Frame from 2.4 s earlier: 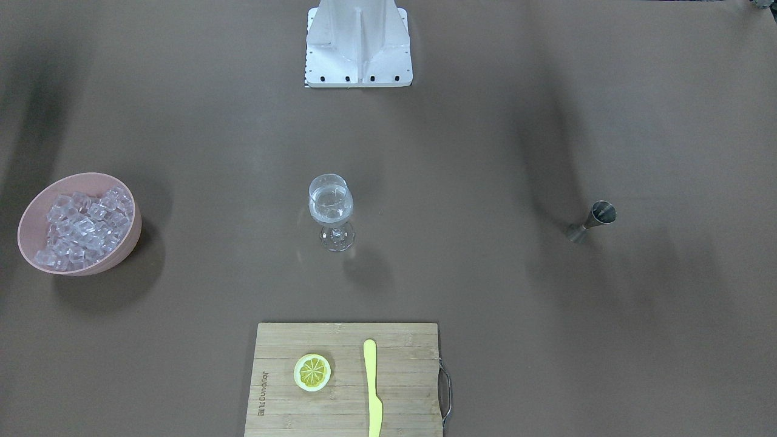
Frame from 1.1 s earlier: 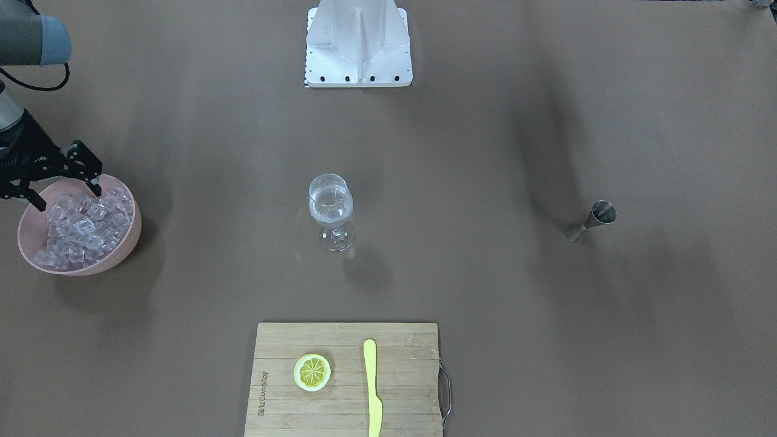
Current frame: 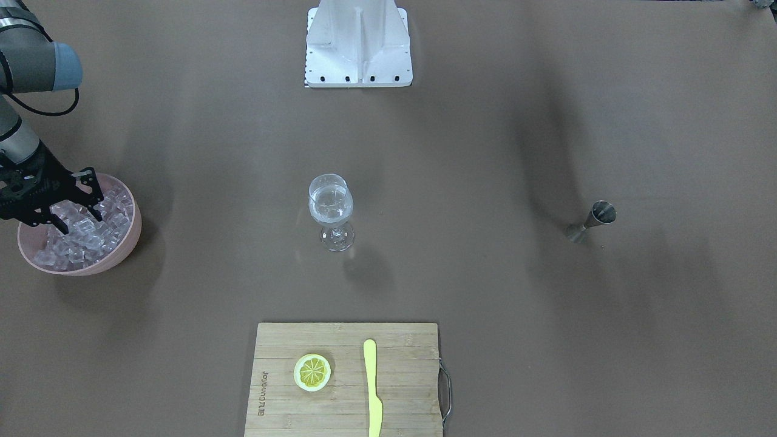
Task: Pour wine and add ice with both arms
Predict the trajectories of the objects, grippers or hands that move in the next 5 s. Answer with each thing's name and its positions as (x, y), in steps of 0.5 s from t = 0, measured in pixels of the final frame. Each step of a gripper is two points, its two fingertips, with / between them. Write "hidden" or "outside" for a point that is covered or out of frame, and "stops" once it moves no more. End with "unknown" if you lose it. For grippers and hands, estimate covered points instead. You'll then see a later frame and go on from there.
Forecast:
clear ice cube: (83, 227) (79, 229) (104, 221) (133, 211) (161, 201) (232, 187) (311, 173) (322, 172) (323, 174) (324, 181) (329, 199)
robot's right gripper: (103, 218)/(68, 233) (89, 227)/(73, 234) (80, 228)/(65, 234) (77, 224)/(61, 230) (152, 201)/(136, 204) (270, 178)/(255, 180) (326, 168)/(312, 171) (332, 168)/(319, 170) (332, 171)/(318, 173) (330, 174)/(316, 176) (330, 174)/(313, 178)

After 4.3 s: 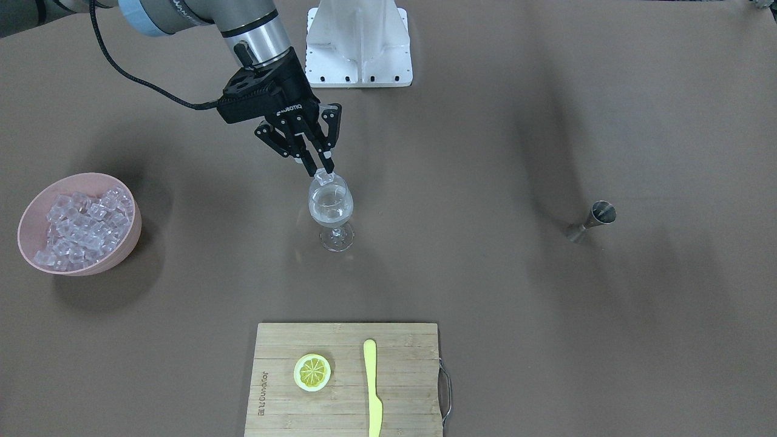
clear ice cube: (323, 175) (327, 192) (329, 199) stops
robot's right gripper: (331, 173)/(317, 176) (329, 175)/(316, 177) (341, 166)/(297, 177) (332, 170)/(281, 180) (226, 200)/(168, 208) (65, 218)/outside outside outside outside outside outside

